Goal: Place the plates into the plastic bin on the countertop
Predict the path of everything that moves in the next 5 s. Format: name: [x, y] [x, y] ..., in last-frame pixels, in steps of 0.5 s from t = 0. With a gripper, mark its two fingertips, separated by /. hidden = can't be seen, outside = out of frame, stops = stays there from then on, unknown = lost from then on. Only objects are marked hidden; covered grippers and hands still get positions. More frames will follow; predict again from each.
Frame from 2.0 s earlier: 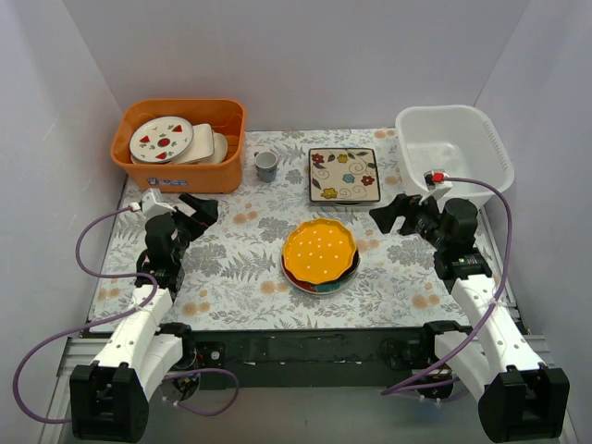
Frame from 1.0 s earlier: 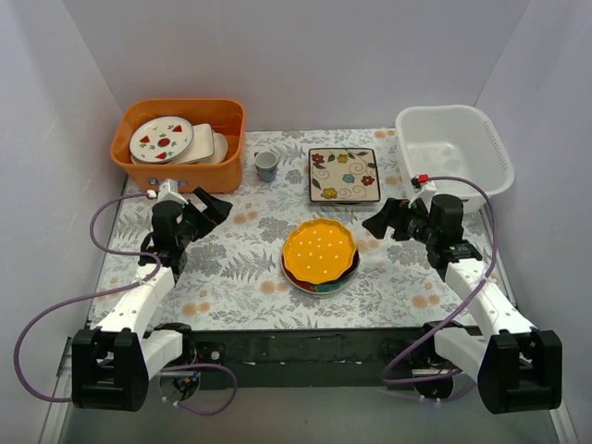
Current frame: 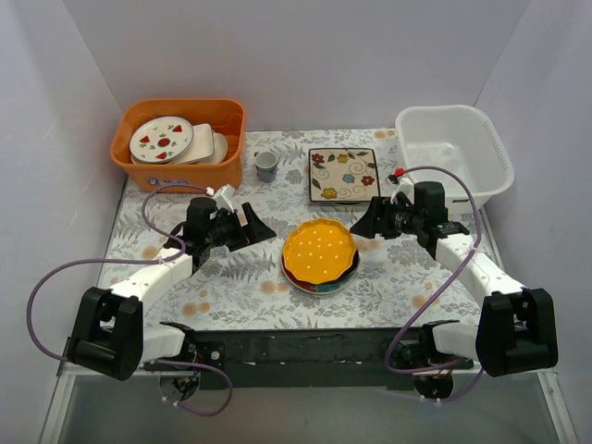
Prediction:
robot's left gripper: [256, 240]/[274, 233] [274, 251]/[288, 247] [283, 253]/[294, 250] [294, 256]/[295, 255] [292, 255]/[293, 255] [287, 252]/[288, 252] [288, 245]/[289, 245] [289, 242]/[291, 242] [290, 238]/[292, 238] [285, 234]/[292, 233] [277, 227]/[300, 225]
robot's right gripper: [351, 229]/[366, 228] [351, 235]/[365, 235] [351, 236]/[364, 236] [350, 236]/[363, 236] [350, 236]/[364, 236] [349, 236]/[364, 235] [346, 238]/[359, 237] [342, 241]/[352, 240] stops

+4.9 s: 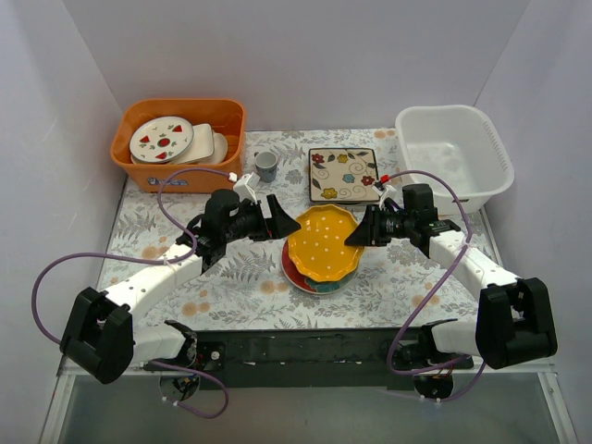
yellow dotted plate: [325, 243] [326, 237] [327, 221] [327, 196] [332, 167] [353, 145] [381, 134] [399, 130] [409, 135] [424, 133] [443, 132]
robot's left gripper: [278, 227]/[300, 225] [270, 225]/[295, 224] [263, 223]/[289, 223] stops
robot's right gripper: [345, 241]/[348, 241] [346, 240]/[349, 240] [345, 221]/[349, 221] [345, 194]/[349, 194] [350, 164]/[354, 164] [373, 147]/[378, 148] [400, 137]/[404, 139] [415, 148]/[418, 151] [423, 147]/[425, 151] [436, 144]/[437, 149] [450, 149]/[451, 154]

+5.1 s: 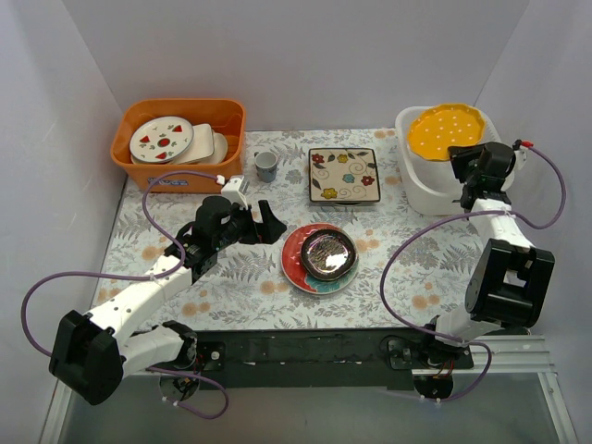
yellow dotted plate: [446, 132] [445, 136] [442, 143] [440, 154] [438, 159] [436, 166] [436, 168] stops
robot's left gripper: [258, 225]/[286, 226] [258, 225]/[285, 226] [259, 226]/[286, 227] [259, 227]/[286, 228] [260, 228]/[287, 229] [260, 229]/[288, 230] [261, 229]/[288, 231] [261, 229]/[288, 231] [260, 231]/[288, 232] [263, 232]/[290, 233] [271, 234]/[297, 234]
robot's right gripper: [452, 148]/[454, 153] [452, 151]/[454, 156] [448, 157]/[449, 162] [442, 168]/[444, 173] [441, 171]/[442, 175] [434, 166]/[439, 180] [437, 158]/[447, 177] [443, 152]/[456, 173] [443, 149]/[459, 169] [434, 137]/[451, 154] [395, 143]/[414, 154]

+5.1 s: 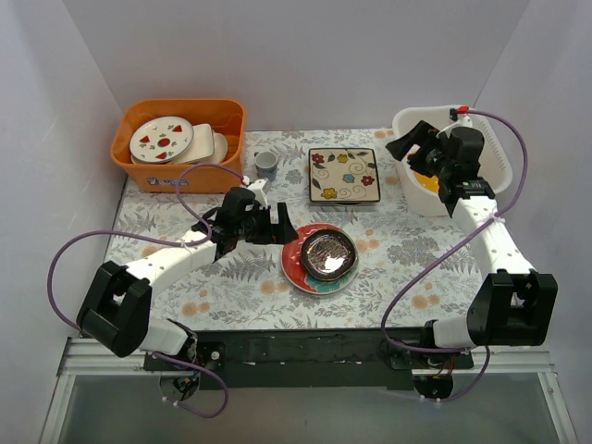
robot's left gripper: [272, 235]/[297, 236] [281, 242]/[302, 242] [290, 249]/[307, 249] [297, 256]/[306, 256] [303, 253]/[304, 253] [302, 252]/[304, 252] [302, 252]/[303, 252] [302, 252]/[303, 252] [300, 252]/[302, 252] [291, 251]/[309, 252] [286, 245]/[312, 246]
robot's right gripper: [388, 145]/[408, 156] [361, 182]/[380, 190] [356, 206]/[374, 212] [354, 215]/[371, 221] [351, 222]/[368, 226] [349, 228]/[362, 231] [339, 240]/[347, 241] [338, 244]/[340, 245] stops

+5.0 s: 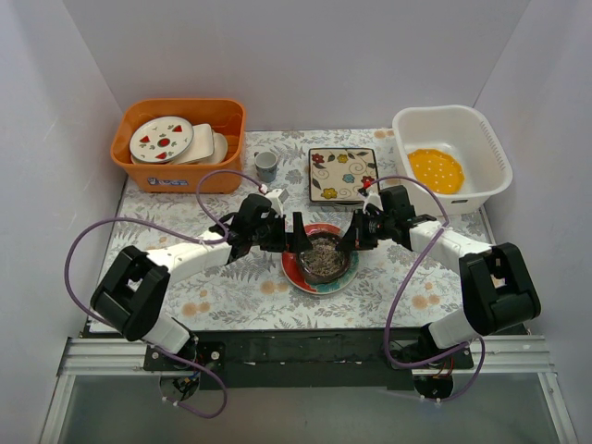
clear glass plate: [322, 256] [322, 251] [321, 235] [323, 216] [338, 197] [354, 177] [372, 163] [390, 149] [409, 138] [425, 131] [435, 131]
robot's left gripper: [286, 245]/[312, 246] [279, 237]/[306, 239] [274, 231]/[302, 233] [272, 224]/[300, 226] [272, 223]/[300, 226] [272, 224]/[300, 227] stops
robot's right gripper: [337, 247]/[337, 247] [336, 243]/[336, 243] [333, 225]/[333, 225] [336, 212]/[336, 212] [353, 190]/[353, 190] [372, 173]/[372, 173] [391, 159]/[391, 159] [410, 151]/[410, 151] [425, 144]/[425, 144] [444, 139]/[444, 139] [456, 138]/[456, 138]

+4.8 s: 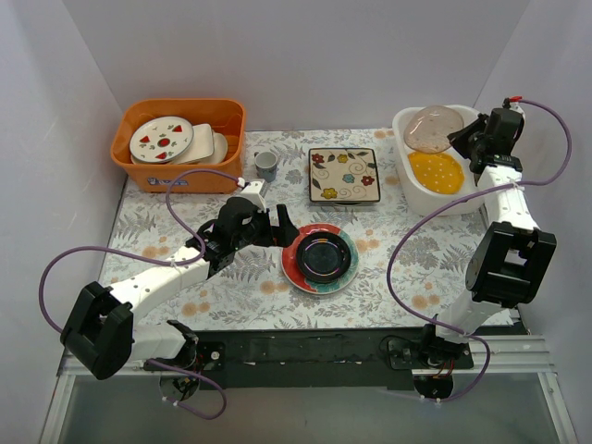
clear glass plate: [434, 129] [436, 135] [435, 151] [433, 164] [433, 169] [433, 169] [433, 169] [433, 169] hidden hidden hidden
robot's left gripper: [270, 228]/[298, 231] [270, 228]/[298, 231] [270, 228]/[298, 231] [270, 228]/[298, 231] [268, 230]/[297, 233] [273, 238]/[300, 241] [280, 245]/[304, 248] [287, 250]/[305, 253] [294, 253]/[308, 255] [302, 256]/[303, 256] [302, 257]/[303, 257]
robot's right gripper: [452, 137]/[452, 137] [457, 140]/[457, 140] [450, 159]/[450, 159] [442, 170]/[446, 172] [435, 158]/[454, 171] [436, 146]/[457, 159] [404, 142]/[427, 151] [387, 157]/[409, 164] [382, 170]/[402, 176] [381, 175]/[401, 181] [373, 190]/[392, 193]

